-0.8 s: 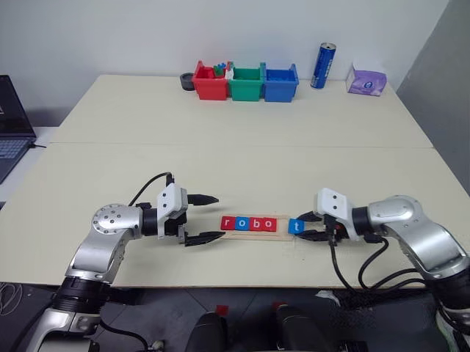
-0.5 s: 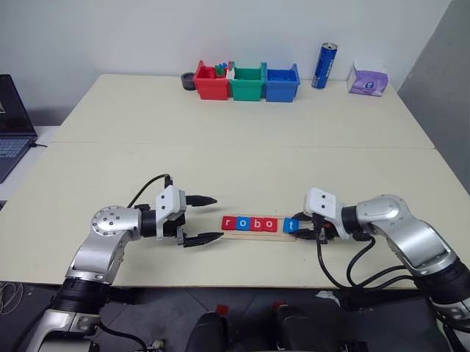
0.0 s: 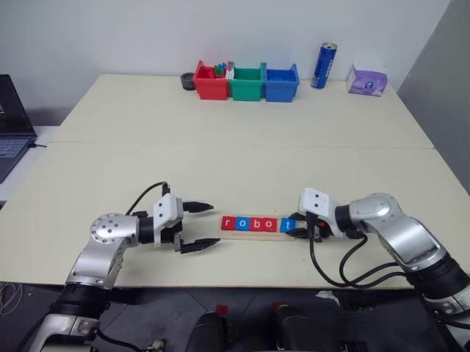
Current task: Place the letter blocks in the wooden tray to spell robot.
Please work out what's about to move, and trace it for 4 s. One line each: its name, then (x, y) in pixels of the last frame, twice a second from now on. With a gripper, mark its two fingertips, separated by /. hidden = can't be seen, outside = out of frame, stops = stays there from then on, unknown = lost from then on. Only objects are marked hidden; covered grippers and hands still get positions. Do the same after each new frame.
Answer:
left gripper: (214, 208)/(220, 239) (213, 208)/(220, 241) (213, 209)/(220, 241) (213, 207)/(220, 239) (214, 206)/(221, 238) (213, 208)/(220, 240) (212, 207)/(219, 238) (201, 202)/(212, 232) (198, 202)/(208, 232)
right gripper: (288, 217)/(285, 233) (286, 217)/(283, 234) (292, 219)/(288, 235) (294, 228)/(293, 231) (289, 227)/(289, 230) (286, 227)/(285, 229) (284, 227)/(283, 229) (293, 226)/(292, 231) (302, 216)/(298, 246)

